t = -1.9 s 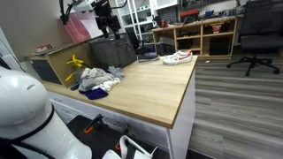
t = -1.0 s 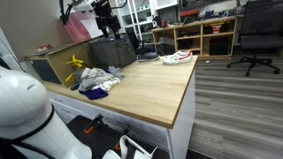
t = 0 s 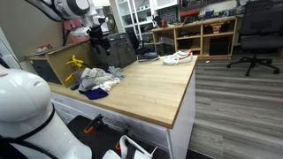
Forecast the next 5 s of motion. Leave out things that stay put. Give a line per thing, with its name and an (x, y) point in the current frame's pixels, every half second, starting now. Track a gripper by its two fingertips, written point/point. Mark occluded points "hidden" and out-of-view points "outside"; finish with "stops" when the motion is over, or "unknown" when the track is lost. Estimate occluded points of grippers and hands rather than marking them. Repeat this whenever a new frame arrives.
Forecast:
light grey printed cloth: (96, 74) (96, 74) (96, 74) (96, 74) (96, 74) (96, 74) (96, 74) (96, 74) (96, 73) (97, 71) (100, 67)
gripper: (109, 55)/(100, 54) (102, 63)/(94, 61) (98, 69)/(89, 66) (97, 71)/(88, 69) (102, 68)/(94, 67) (102, 73)/(93, 71) (98, 71)/(89, 70) (103, 72)/(94, 71) (103, 72)/(98, 72) (98, 66)/(98, 66) (96, 52)/(96, 52)

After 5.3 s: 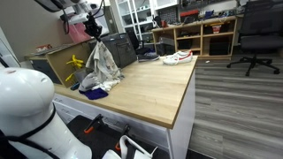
light grey printed cloth: (102, 63) (110, 58) (116, 54) (125, 56) (137, 56) (143, 57) (133, 61) (126, 65) (131, 66) (136, 66) (140, 75)
gripper: (100, 41)/(99, 41) (105, 32)/(105, 32) (109, 27)/(108, 27) (116, 28)/(116, 28) (131, 29)/(131, 29) (135, 27)/(135, 27) (125, 35)/(125, 35) (118, 39)/(118, 39) (119, 34)/(118, 34) (126, 30)/(126, 31) (126, 30)/(122, 32)

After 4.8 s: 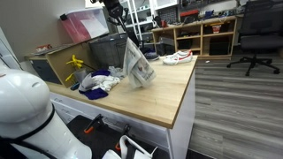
light grey printed cloth: (138, 67) (141, 85) (141, 85) (141, 85) (141, 85) (141, 85) (141, 85) (141, 85) (141, 85) (142, 85) (142, 83)
gripper: (127, 30)/(126, 31) (120, 30)/(112, 34) (116, 37)/(103, 40) (114, 46)/(102, 48) (111, 48)/(99, 50) (123, 67)/(112, 69) (128, 80)/(117, 82) (132, 85)/(122, 86) (129, 89)/(122, 89) (129, 83)/(129, 83) (133, 68)/(133, 68)

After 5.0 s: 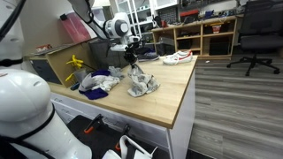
light grey printed cloth: (142, 83) (142, 79) stops
gripper: (133, 68)/(133, 68) (132, 62)/(132, 62) (132, 59)/(131, 59) (134, 55)/(133, 55) (139, 55)/(135, 53) (144, 62)/(138, 58) (148, 73)/(141, 70) (150, 80)/(143, 77) (150, 83)/(142, 80) (149, 82)/(146, 81) (148, 84)/(145, 83)

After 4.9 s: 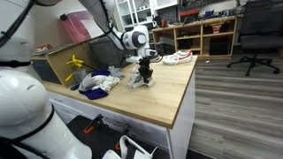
light grey printed cloth: (141, 78) (141, 78) (141, 78) (143, 78) (146, 77) (150, 76) (153, 75) (157, 76) (161, 76) stops
gripper: (148, 83)/(146, 82) (147, 86)/(145, 86) (149, 83)/(149, 83) (157, 77)/(157, 77) (164, 73)/(163, 73) (166, 67)/(166, 67) (171, 59)/(171, 59) (175, 55)/(172, 54) (161, 58)/(154, 57) (149, 70)/(142, 69) (149, 75)/(141, 74)

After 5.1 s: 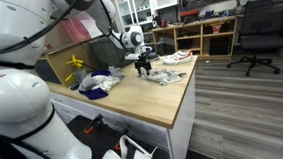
light grey printed cloth: (161, 76) (161, 76) (161, 76) (161, 76) (161, 76) (159, 76) (150, 76) (144, 76) (139, 77) (134, 78) (136, 84)
gripper: (148, 75)/(140, 74) (147, 76)/(139, 75) (146, 77)/(138, 76) (145, 79)/(139, 77) (145, 77)/(143, 77) (138, 75)/(138, 75) (128, 69)/(128, 69) (122, 61)/(122, 61) (113, 63)/(112, 63) (101, 66)/(101, 66) (108, 66)/(104, 65)

